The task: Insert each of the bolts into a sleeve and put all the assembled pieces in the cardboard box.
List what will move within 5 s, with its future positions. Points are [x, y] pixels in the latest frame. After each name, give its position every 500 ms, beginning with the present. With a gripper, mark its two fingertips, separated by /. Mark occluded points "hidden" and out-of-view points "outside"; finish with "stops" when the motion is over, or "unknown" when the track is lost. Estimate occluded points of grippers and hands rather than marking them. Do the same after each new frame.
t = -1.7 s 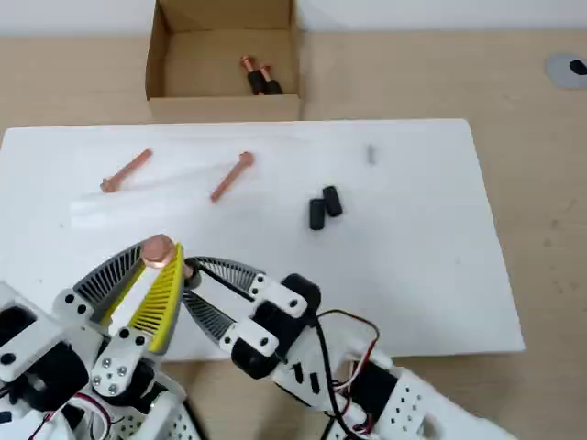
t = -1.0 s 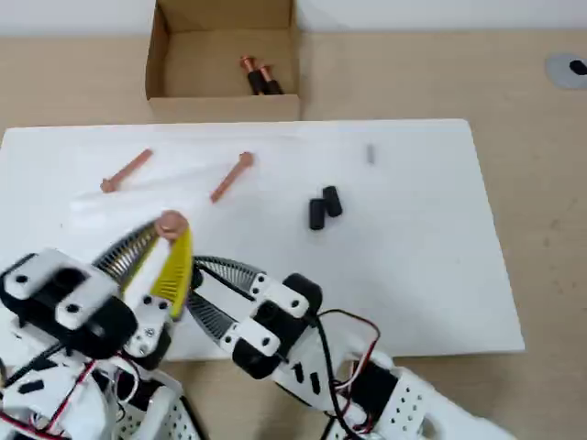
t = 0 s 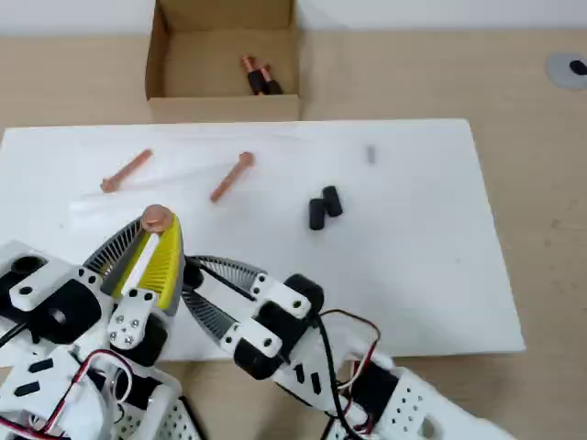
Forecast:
copper bolt: [173, 244] [176, 250] [179, 259] [213, 237] [255, 207] [285, 138] hidden hidden hidden hidden hidden
black sleeve: [191, 273] [191, 272] [185, 267] [215, 240] [255, 207] [285, 137] [270, 30] hidden hidden hidden hidden
left gripper: [144, 215]/[175, 216] [149, 220]/[184, 219] [163, 225]/[205, 234] [131, 221]/[181, 222] [88, 215]/[145, 203] [64, 196]/[120, 175] [83, 217]/[136, 205] [96, 238]/[149, 232] [100, 247]/[153, 245] stops
right gripper: [182, 286]/[187, 258] [185, 286]/[192, 256] [179, 279]/[191, 254] [208, 248]/[223, 227] [245, 210]/[264, 194] [271, 137]/[298, 126] [255, 32]/[282, 24] [254, 32]/[280, 29] [256, 67]/[283, 66] [254, 65]/[288, 67] [251, 65]/[289, 64]

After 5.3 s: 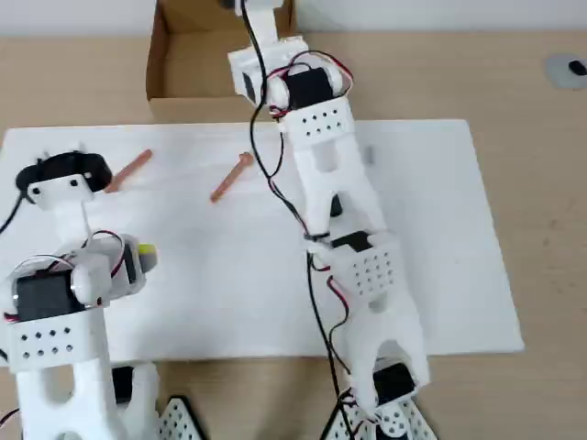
copper bolt: [126, 171] [126, 171] [126, 171] [126, 171] [126, 171] [126, 171] [132, 177] [133, 178] [132, 178] [132, 178] [142, 181]
left gripper: [101, 250]/[154, 247] [77, 165]/[115, 169] [84, 164]/[111, 178] [90, 162]/[107, 187] [97, 162]/[105, 194] [105, 165]/[110, 192] [91, 156]/[105, 181] [79, 162]/[106, 169] [94, 152]/[129, 155] [101, 159]/[134, 169] [117, 149]/[151, 160]
right gripper: [246, 67]/[286, 60] [303, 90]/[341, 84] [312, 126]/[351, 120] [322, 162]/[361, 155] [330, 193]/[369, 185] [332, 203]/[370, 196] [331, 214]/[368, 207] [330, 218]/[367, 211] stops

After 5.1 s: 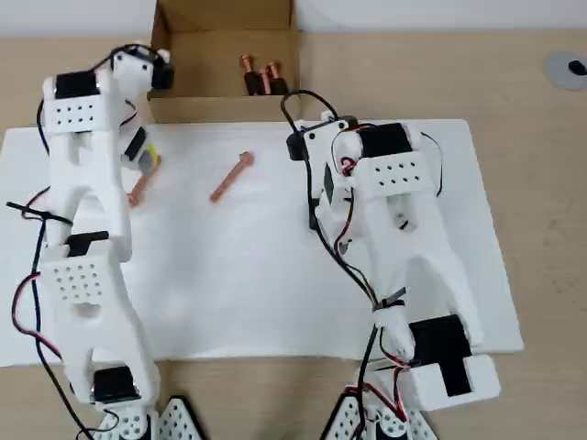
copper bolt: [144, 181] [145, 181] [150, 181] hidden [122, 205] [130, 217] [133, 222] stops
left gripper: [120, 148]/[154, 159] [128, 158]/[161, 169] [142, 180]/[157, 178] [121, 161]/[134, 165] [103, 199]/[106, 214] [112, 212]/[117, 226] [105, 173]/[132, 186] [107, 180]/[130, 200] [114, 216]/[116, 250] [109, 220]/[113, 236] [111, 223]/[115, 241]

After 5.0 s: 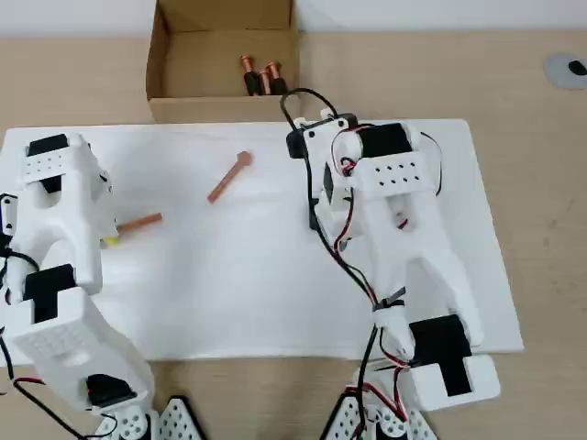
copper bolt: [134, 224] [134, 224] [142, 225] [137, 232] [73, 196] [71, 199] [83, 223] [97, 247] [104, 259] hidden hidden
left gripper: [111, 223]/[115, 241] [111, 223]/[114, 241] [120, 223]/[122, 240] [117, 224]/[117, 237] [54, 177]/[67, 170] [59, 182]/[75, 177] [73, 209]/[89, 203] [85, 229]/[103, 225] [93, 243]/[110, 238] stops
right gripper: [330, 219]/[367, 212] [330, 219]/[367, 212] [330, 219]/[367, 212] [330, 219]/[367, 212] [330, 222]/[367, 214] [310, 211]/[346, 198] [303, 190]/[338, 179] [304, 190]/[340, 179] [294, 207]/[330, 195] [299, 202]/[335, 190] [298, 201]/[335, 189]

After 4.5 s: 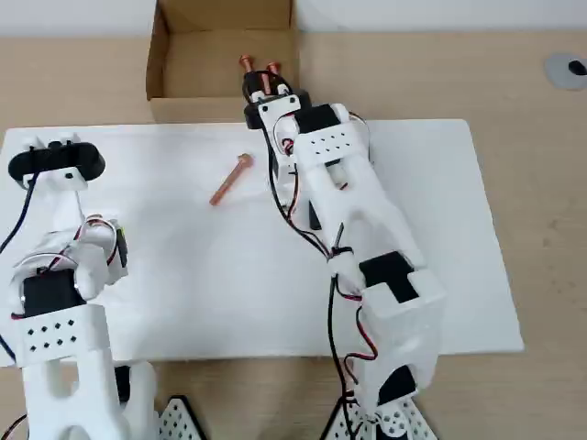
left gripper: [93, 242]/[110, 238] [93, 242]/[110, 238] [93, 241]/[111, 237] [96, 235]/[116, 230] [82, 218]/[103, 213] [74, 211]/[96, 207] stops
right gripper: [299, 202]/[335, 190] [298, 201]/[335, 189] [299, 199]/[336, 187] [306, 192]/[343, 182] [312, 197]/[348, 185] [313, 203]/[348, 189] [313, 204]/[347, 189] [312, 202]/[346, 187] [311, 201]/[344, 185] [315, 200]/[345, 186] [322, 201]/[347, 189]

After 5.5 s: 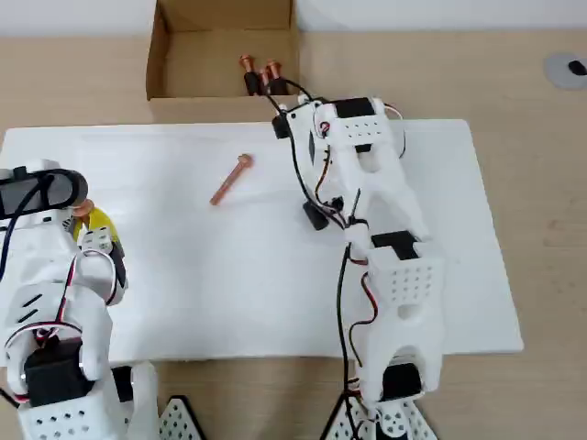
copper bolt: [86, 220] [89, 226] [91, 228] [91, 228] [90, 229] [90, 230] hidden [83, 230] [75, 221] [87, 201] [125, 192]
black sleeve: [334, 198] [332, 197] [331, 196] [330, 195] hidden hidden hidden hidden hidden hidden [214, 207]
left gripper: [72, 211]/[94, 207] [76, 218]/[98, 215] [77, 221]/[99, 218] [77, 221]/[99, 218] [77, 222]/[99, 219] [76, 223]/[98, 220] [77, 226]/[99, 223] [71, 225]/[94, 222] [56, 217]/[80, 212] [63, 200]/[89, 192] [96, 189]/[123, 181]
right gripper: [325, 202]/[345, 192] [322, 200]/[341, 192] [322, 199]/[340, 192] [321, 198]/[339, 191] [314, 171]/[331, 164] [304, 138]/[323, 130] [294, 164]/[315, 152] [276, 202]/[298, 187] [251, 207]/[273, 192] [222, 207]/[243, 190] [205, 218]/[225, 199]

